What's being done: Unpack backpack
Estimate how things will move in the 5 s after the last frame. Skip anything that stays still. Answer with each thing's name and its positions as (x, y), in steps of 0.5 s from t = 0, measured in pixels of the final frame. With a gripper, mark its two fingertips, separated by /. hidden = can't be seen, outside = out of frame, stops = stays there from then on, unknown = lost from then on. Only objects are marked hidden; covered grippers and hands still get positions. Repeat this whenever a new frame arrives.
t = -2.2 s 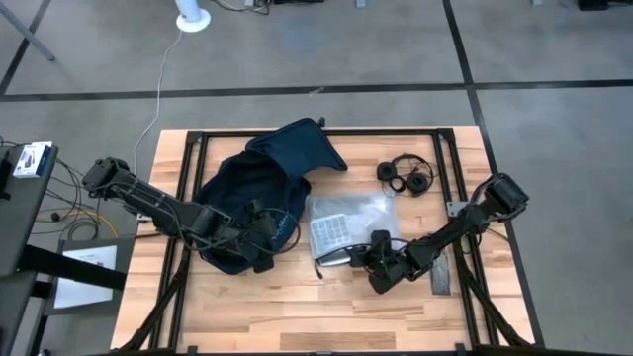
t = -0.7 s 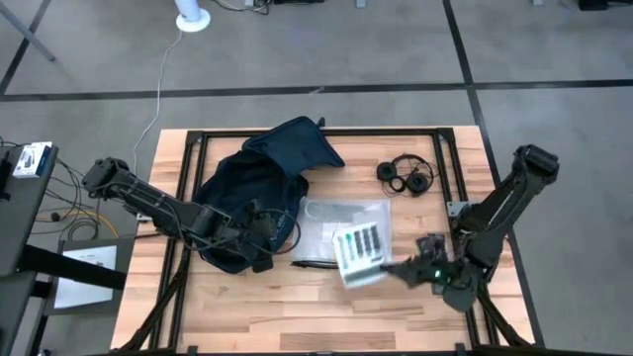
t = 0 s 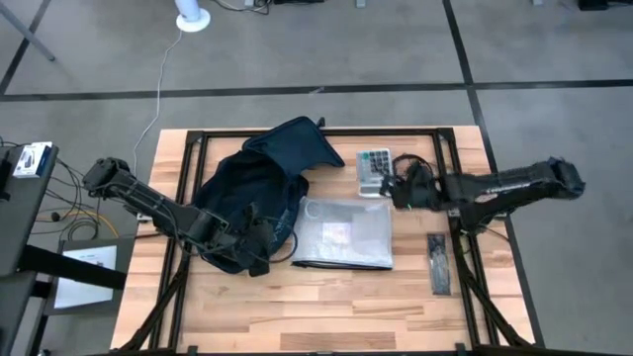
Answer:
white calculator: (375, 173) (358, 166) stops
robot's left gripper: (279, 233)/(280, 242) (275, 247)/(276, 257) (270, 252)/(271, 262) (271, 248)/(272, 258) (276, 231)/(278, 241) (279, 223)/(282, 232) (278, 225)/(281, 234) (301, 257)/(299, 267) (310, 267)/(306, 280) (316, 241)/(315, 255) (326, 249)/(326, 250)
robot's right gripper: (389, 189)/(390, 189) (369, 181)/(370, 182) (364, 188)/(369, 191) (358, 186)/(367, 187) (344, 264)/(349, 258) (325, 294)/(330, 286) (329, 267)/(330, 267) (343, 253)/(343, 252) (352, 254)/(352, 254) (352, 255)/(352, 255) (336, 294)/(336, 294)

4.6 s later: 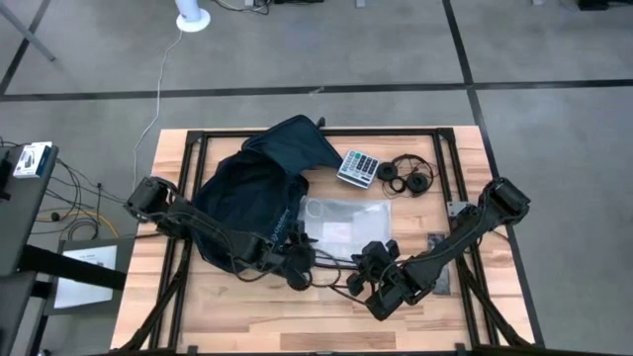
pink sticky note pad: (337, 233) (338, 233) (338, 236) (337, 236) (333, 236) (328, 241) (328, 265) (331, 274) (331, 270) stops
robot's left gripper: (318, 241)/(318, 253) (328, 248)/(328, 248) (327, 249)/(327, 249) (325, 256)/(325, 256) (322, 254)/(322, 254) (319, 254)/(319, 254) (312, 246)/(312, 246) (312, 244)/(312, 244) (311, 242)/(311, 242) stops
robot's right gripper: (352, 256)/(352, 256) (335, 294)/(335, 294) (341, 269)/(341, 269) (344, 234)/(344, 234) (344, 226)/(344, 226) (335, 225)/(335, 225) (331, 268)/(331, 268) (330, 286)/(330, 286) (333, 294)/(336, 290) (331, 292)/(341, 284) (315, 290)/(323, 281)

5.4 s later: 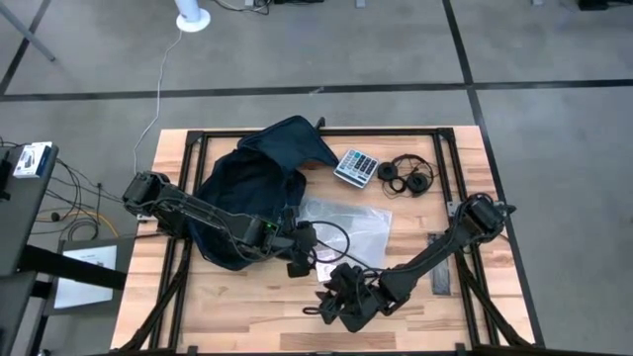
pink sticky note pad: (330, 267) (330, 267) (329, 266) (327, 266) (327, 264) (336, 271) (376, 297) (386, 296) hidden hidden hidden
robot's left gripper: (312, 238)/(312, 238) (312, 239)/(312, 239) (312, 239)/(312, 239) (312, 241)/(312, 241) (313, 242)/(313, 242) (311, 242)/(311, 242) (311, 242)/(311, 242) (317, 243)/(317, 243) (324, 257)/(324, 257) (329, 280)/(329, 280) (326, 281)/(326, 281)
robot's right gripper: (315, 292)/(323, 284) (326, 281)/(326, 280) (348, 313)/(348, 313) (324, 283)/(324, 283) (328, 282)/(328, 282) (330, 286)/(330, 286) (390, 301)/(390, 301) (349, 297)/(349, 297) (335, 265)/(335, 265) (343, 247)/(343, 247) (329, 234)/(329, 234)

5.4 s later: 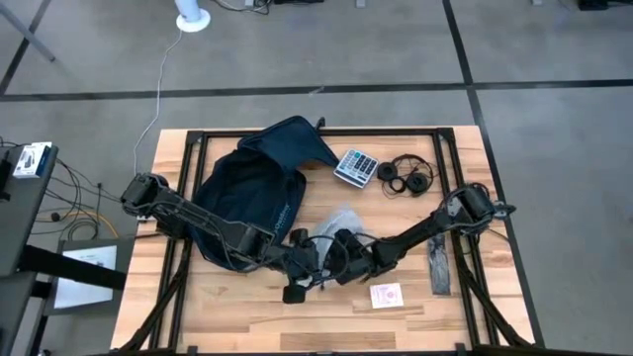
translucent zipper pouch: (330, 247) (332, 248) (333, 249) (334, 250) (333, 250) (333, 249) (331, 249) (329, 249) (327, 241) (327, 232) (330, 242)
dark handheld device with round head: hidden hidden hidden hidden hidden hidden hidden hidden hidden (357, 271) (395, 264)
robot's left gripper: (319, 270)/(319, 270) (319, 260)/(319, 260) (315, 273)/(315, 273) (315, 275)/(315, 275) (315, 274)/(315, 274) (315, 274)/(315, 274) (314, 274)/(314, 274) (313, 274)/(313, 274) (315, 262)/(315, 262) (307, 248)/(307, 248) (309, 265)/(309, 265)
robot's right gripper: (327, 248)/(327, 248) (336, 284)/(336, 284) (324, 282)/(326, 275) (318, 277)/(325, 261) (315, 279)/(322, 263) (312, 272)/(318, 255) (313, 268)/(320, 252) (322, 260)/(327, 250) (332, 273)/(337, 261) (364, 291)/(371, 281) (409, 274)/(421, 267)

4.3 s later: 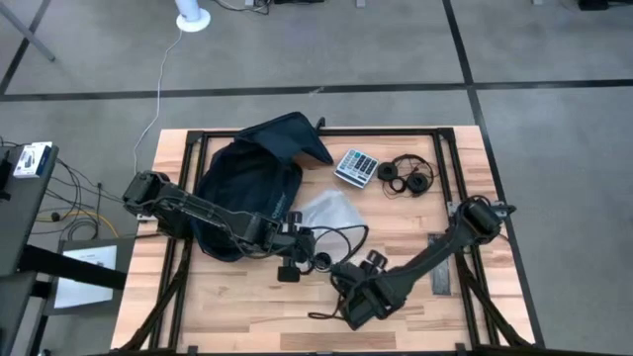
translucent zipper pouch: (326, 230) (327, 233) (333, 255) (337, 261) (340, 254) (342, 250) (342, 250) (344, 249) (346, 247) (348, 244) (347, 240)
dark handheld device with round head: (335, 272) (391, 269) (401, 256) (406, 251) stops
robot's left gripper: (307, 248)/(307, 248) (307, 255)/(307, 255) (311, 275)/(311, 275) (309, 275)/(309, 275) (315, 259)/(315, 259) (319, 251)/(319, 251) (318, 250)/(318, 250) (319, 248)/(319, 248) (320, 235)/(320, 235) (321, 234)/(321, 234) (322, 259)/(322, 259)
robot's right gripper: (347, 284)/(354, 273) (400, 282)/(410, 274) (408, 265)/(420, 263) (405, 260)/(424, 256) (384, 271)/(402, 259) (356, 294)/(368, 276) (351, 281)/(358, 270) (349, 277)/(349, 277) (335, 285)/(335, 285) (324, 277)/(324, 277) (343, 256)/(343, 256)

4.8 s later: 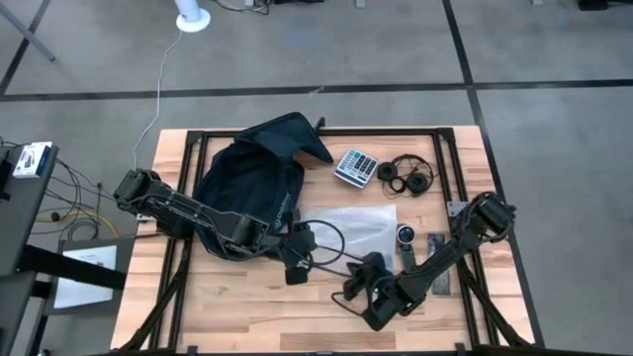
translucent zipper pouch: (349, 241) (343, 239) (337, 238) (331, 242) (322, 250) (322, 237) (322, 229) (318, 240) (317, 268) (319, 274) (322, 273)
robot's left gripper: (317, 247)/(317, 247) (321, 263)/(321, 263) (311, 263)/(311, 263) (315, 275)/(315, 275) (319, 273)/(319, 273) (300, 240)/(300, 240) (298, 246)/(298, 246) (303, 255)/(303, 255) (292, 283)/(292, 283) stops
robot's right gripper: (347, 263)/(347, 263) (337, 241)/(337, 241) (330, 227)/(330, 227) (329, 227)/(329, 227) (308, 239)/(308, 239) (328, 258)/(328, 258) (323, 274)/(323, 274) (335, 260)/(337, 253) (353, 247)/(359, 239) (351, 234)/(353, 225) (353, 242)/(354, 229)

